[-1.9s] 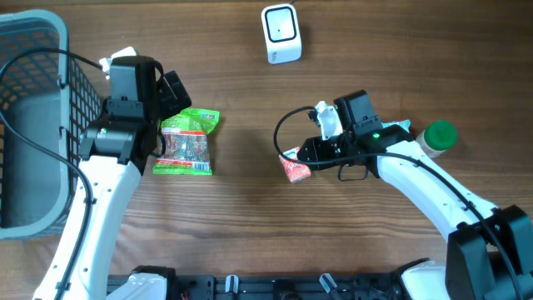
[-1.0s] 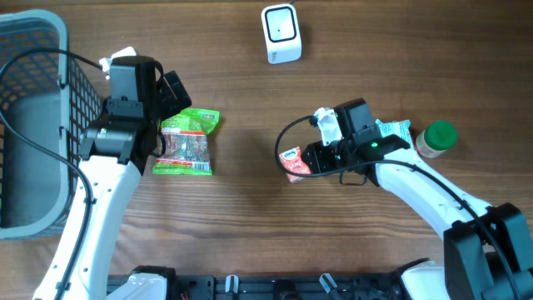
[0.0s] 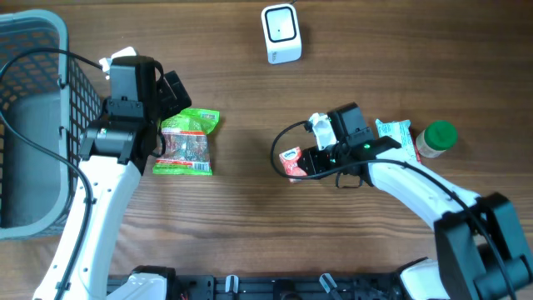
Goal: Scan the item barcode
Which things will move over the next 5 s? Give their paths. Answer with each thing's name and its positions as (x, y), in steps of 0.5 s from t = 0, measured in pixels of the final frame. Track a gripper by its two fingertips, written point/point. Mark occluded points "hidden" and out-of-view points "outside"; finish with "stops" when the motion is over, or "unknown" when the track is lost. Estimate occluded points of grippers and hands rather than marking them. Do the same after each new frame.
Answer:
small red tissue pack: (294, 165) (293, 165) (291, 163) (291, 163) (291, 163) (292, 163) (299, 152) (316, 141) (321, 124) (326, 125) (337, 110)
robot's right gripper: (299, 163)/(311, 159) (299, 167)/(310, 163) (296, 165)/(308, 161) (295, 163)/(306, 159) (295, 159)/(304, 156) (298, 160)/(300, 159) (305, 149)/(305, 149) (323, 137)/(323, 137) (329, 120)/(329, 119) (333, 121)/(333, 121) (328, 136)/(328, 137)

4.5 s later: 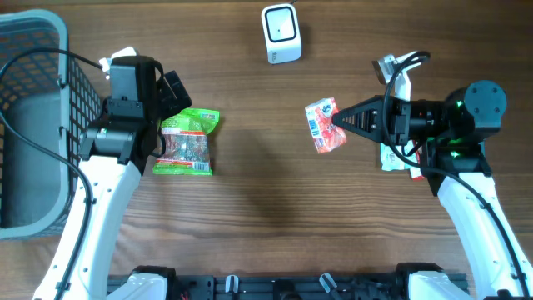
small red tissue pack: (326, 125) (337, 110) (347, 94) (354, 85) hidden hidden hidden hidden (400, 93) (402, 118) (404, 148)
robot's right gripper: (333, 121)/(333, 121) (328, 136)/(328, 137) (346, 132)/(346, 132) (360, 50)/(360, 50) (301, 25)/(302, 24) (287, 25)/(288, 25) (283, 16)/(284, 15) (311, 16)/(311, 16) (405, 77)/(406, 77) (401, 130)/(402, 130) (398, 135)/(416, 135)

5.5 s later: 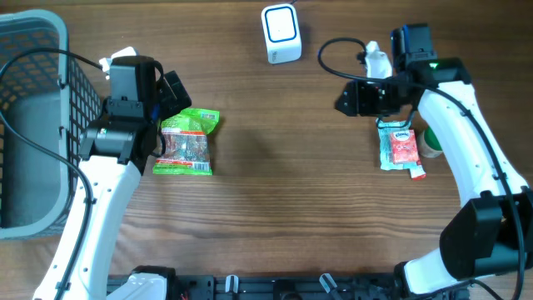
green snack bag: (186, 142) (186, 142) (186, 142) (186, 142) (187, 142) (241, 161) (261, 168) (261, 168) (263, 168) (270, 165) (274, 164)
robot's left gripper: (131, 103)/(174, 84) (131, 103)/(173, 84) (142, 101)/(164, 91) (158, 117)/(158, 117) (174, 136)/(174, 136) (237, 147)/(237, 147) (242, 149)/(242, 149) (223, 167)/(223, 167) (223, 184)/(223, 184) (237, 181)/(237, 181) (240, 174)/(240, 174)
robot's right gripper: (332, 104)/(348, 105) (290, 115)/(320, 111) (294, 113)/(326, 109) (294, 113)/(326, 109) (294, 113)/(326, 109) (294, 113)/(326, 109) (294, 113)/(326, 109) (294, 113)/(326, 109) (294, 113)/(326, 109) (294, 113)/(326, 109) (293, 105)/(326, 114)

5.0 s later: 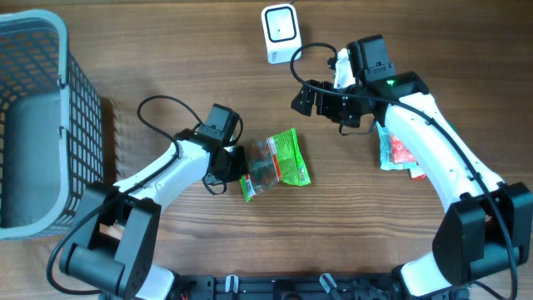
green snack bag: (274, 164) (277, 163) (279, 163) (281, 163) (283, 163) (282, 165) (281, 167) (280, 169) (277, 170) (282, 164) (304, 146)
robot's left gripper: (240, 174)/(240, 174) (243, 170)/(243, 170) (247, 164)/(247, 164) (244, 170)/(244, 170) (247, 168)/(247, 168) (253, 165)/(253, 165) (254, 165)/(254, 165) (254, 165)/(254, 165) (254, 165)/(254, 165) (230, 141)/(230, 141) (183, 123)/(183, 123)
robot's right gripper: (293, 105)/(326, 114) (296, 126)/(322, 129) (281, 151)/(305, 149) (279, 151)/(303, 151) (281, 150)/(304, 149) (283, 154)/(306, 154) (280, 168)/(297, 169) (272, 168)/(286, 169) (272, 172)/(279, 173) (277, 168)/(277, 168) (311, 149)/(311, 148)

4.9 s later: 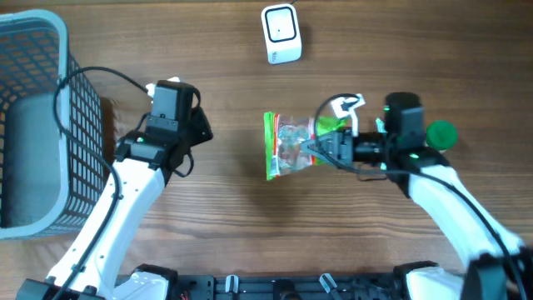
green snack bag: (301, 144) (316, 155) (316, 157) (317, 156) (320, 147) (323, 109) (311, 52) hidden hidden hidden hidden
robot's left gripper: (192, 123)/(192, 123) (159, 130)/(159, 130) (143, 136)/(152, 130) (129, 144)/(165, 122) stops
robot's right gripper: (304, 147)/(304, 147) (320, 159)/(320, 159) (320, 161)/(320, 161) (320, 159)/(320, 159) (314, 158)/(314, 158) (322, 106)/(323, 106) (310, 57)/(311, 57) (290, 31)/(290, 31) (280, 3)/(280, 3) (268, 3)/(268, 3) (271, 8)/(271, 8)

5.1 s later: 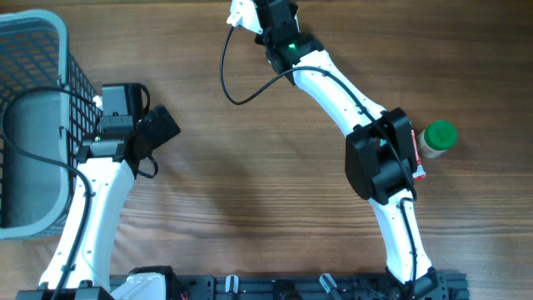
green snack bag: hidden hidden (339, 57) (355, 125) (350, 140) stops
robot's right gripper: (271, 8)/(271, 8) (277, 13)/(277, 13) (346, 61)/(346, 61) (350, 136)/(350, 136) (352, 129)/(373, 123) (345, 109)/(352, 109) (334, 141)/(334, 141) (328, 129)/(328, 130) (327, 136)/(327, 136) (351, 157)/(351, 157) (319, 137)/(319, 137)

